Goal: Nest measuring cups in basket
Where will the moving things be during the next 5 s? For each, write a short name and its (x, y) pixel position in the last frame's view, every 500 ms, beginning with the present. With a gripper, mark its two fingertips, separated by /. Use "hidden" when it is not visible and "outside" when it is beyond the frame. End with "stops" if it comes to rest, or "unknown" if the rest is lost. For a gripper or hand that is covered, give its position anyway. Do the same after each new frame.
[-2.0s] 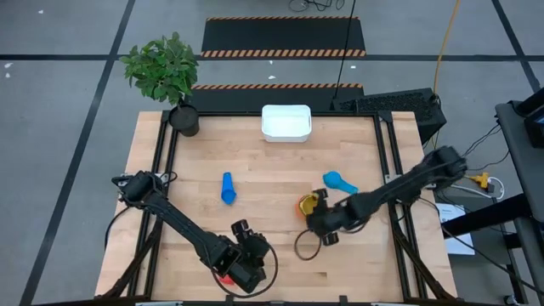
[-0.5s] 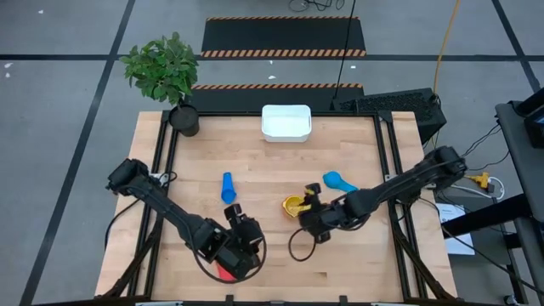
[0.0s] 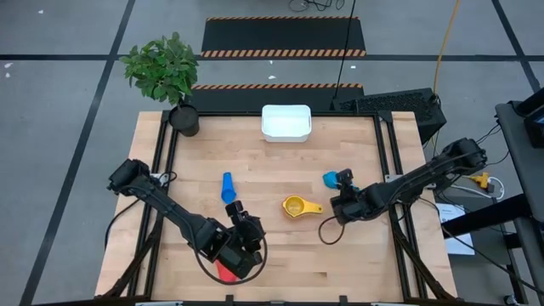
light blue measuring cup: (338, 182) (338, 182) (341, 183) (342, 184) hidden hidden hidden hidden hidden (330, 195) (326, 208)
robot's left gripper: (260, 218)/(265, 232) (260, 218)/(265, 232) (260, 218)/(265, 232) (260, 219)/(265, 233) (260, 218)/(265, 233) (260, 218)/(265, 233) (260, 219)/(265, 233) (260, 219)/(265, 233) (263, 210)/(268, 224) (288, 193)/(297, 206) (305, 191)/(313, 204)
robot's right gripper: (339, 193)/(336, 183) (343, 194)/(339, 183) (360, 188)/(356, 177) (359, 189)/(356, 178) (359, 197)/(360, 184) (358, 196)/(359, 184) (358, 194)/(359, 190) (359, 190)/(359, 190) (353, 185)/(353, 185) (331, 205)/(331, 205) (324, 229)/(324, 229)

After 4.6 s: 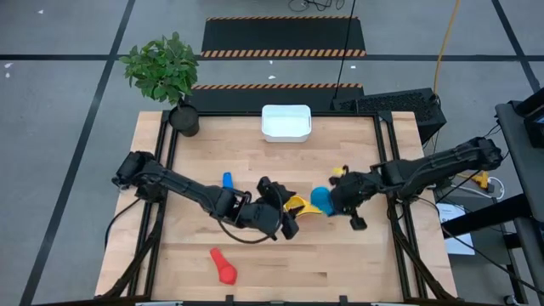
light blue measuring cup: (326, 202) (326, 210) (325, 218) (324, 217) (322, 211) (321, 209) (320, 209) (318, 211) (317, 211) (317, 212) (313, 207)
robot's left gripper: (295, 194)/(303, 206) (306, 191)/(314, 204) (312, 196)/(318, 209) (312, 197)/(317, 211) (310, 196)/(316, 210) (305, 192)/(312, 205) (309, 191)/(315, 204) (313, 195)/(316, 205) (309, 199)/(313, 208) (310, 201)/(312, 207) (309, 202)/(309, 203)
robot's right gripper: (328, 216)/(328, 216) (323, 230)/(323, 230) (322, 230)/(322, 230) (322, 229)/(322, 229) (321, 222)/(321, 222) (321, 222)/(321, 222) (320, 222)/(320, 222) (318, 223)/(318, 223) (317, 223)/(317, 223) (317, 223)/(317, 223) (316, 218)/(315, 215)

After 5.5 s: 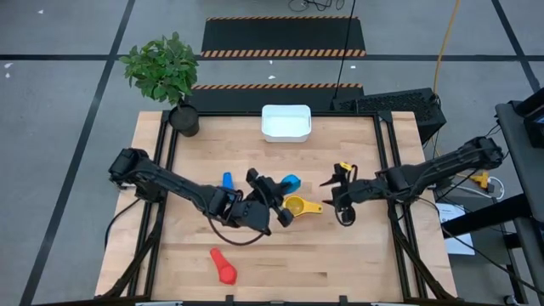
light blue measuring cup: (290, 184) (292, 175) (290, 176) (292, 185) (293, 186) (291, 184) (291, 186) (292, 188) (294, 184) (298, 194) (302, 209)
robot's left gripper: (291, 182)/(292, 182) (282, 171)/(282, 172) (271, 169)/(271, 169) (275, 177)/(275, 178) (276, 179)/(276, 179) (272, 177)/(272, 177) (273, 178)/(273, 179) (274, 180)/(274, 180) (274, 178)/(274, 183) (259, 177)/(263, 202) (256, 182)/(260, 201)
robot's right gripper: (322, 201)/(320, 186) (326, 188)/(327, 175) (330, 188)/(331, 180) (328, 197)/(327, 194) (318, 200)/(316, 202) (318, 199)/(316, 204) (316, 195)/(314, 199) (309, 196)/(308, 200) (307, 195)/(307, 195) (309, 196)/(309, 196) (314, 211)/(314, 211)

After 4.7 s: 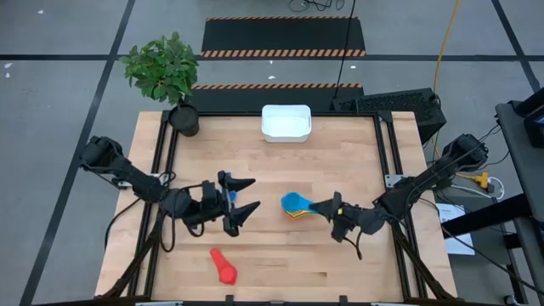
robot's left gripper: (256, 181)/(260, 203) (256, 183)/(260, 200) (257, 181)/(261, 197) (258, 180)/(262, 196) (258, 181)/(262, 198) (258, 182)/(262, 198) (259, 183)/(262, 199) (260, 183)/(264, 200) (267, 209)/(273, 228) (236, 244)/(246, 254) (215, 256)/(226, 265)
robot's right gripper: (309, 206)/(309, 206) (319, 209)/(319, 209) (317, 206)/(317, 206) (313, 202)/(313, 202) (313, 202)/(313, 200) (314, 206)/(313, 200) (317, 212)/(313, 199) (318, 213)/(314, 198) (324, 196)/(322, 181) (337, 186)/(336, 170) (338, 184)/(339, 168)

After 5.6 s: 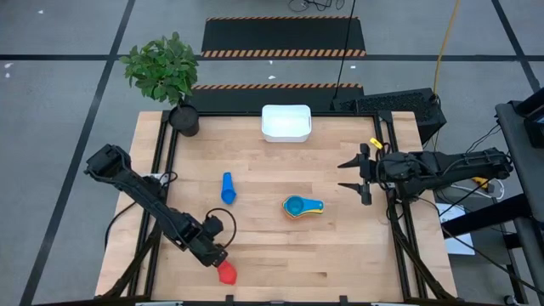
red measuring cup: (224, 268) (224, 268) (224, 268) (226, 268) (233, 270) (243, 263) (266, 225) (286, 202) (298, 203) (310, 203) (324, 205)
robot's left gripper: (209, 242)/(219, 252) (213, 242)/(222, 253) (212, 249)/(220, 260) (215, 249)/(220, 257) (218, 260)/(218, 261) (230, 249)/(230, 249) (247, 212)/(247, 212) (271, 195)/(271, 195) (296, 201)/(296, 202) (297, 201)/(298, 203) (290, 186)/(297, 200)
robot's right gripper: (338, 184)/(338, 168) (338, 184)/(338, 168) (338, 184)/(338, 168) (338, 184)/(338, 168) (338, 184)/(338, 168) (337, 183)/(337, 168) (331, 184)/(331, 169) (310, 197)/(312, 180) (299, 206)/(300, 190) (299, 206)/(299, 204) (315, 197)/(315, 197)

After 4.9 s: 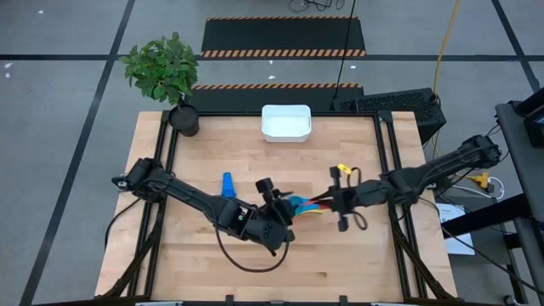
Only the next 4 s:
red measuring cup: (320, 203) (337, 210) (358, 215) (393, 217) (390, 207) (382, 212) (381, 212) (381, 212) (376, 210)
robot's left gripper: (294, 192)/(298, 203) (287, 178)/(297, 194) (306, 184)/(313, 198) (325, 194)/(328, 210) (344, 193)/(350, 214) (351, 196)/(355, 211) stops
robot's right gripper: (310, 200)/(310, 200) (329, 203)/(329, 203) (343, 215)/(343, 215) (398, 215)/(398, 215) (399, 205)/(399, 205) (393, 209)/(393, 209) (391, 210)/(391, 210) stops

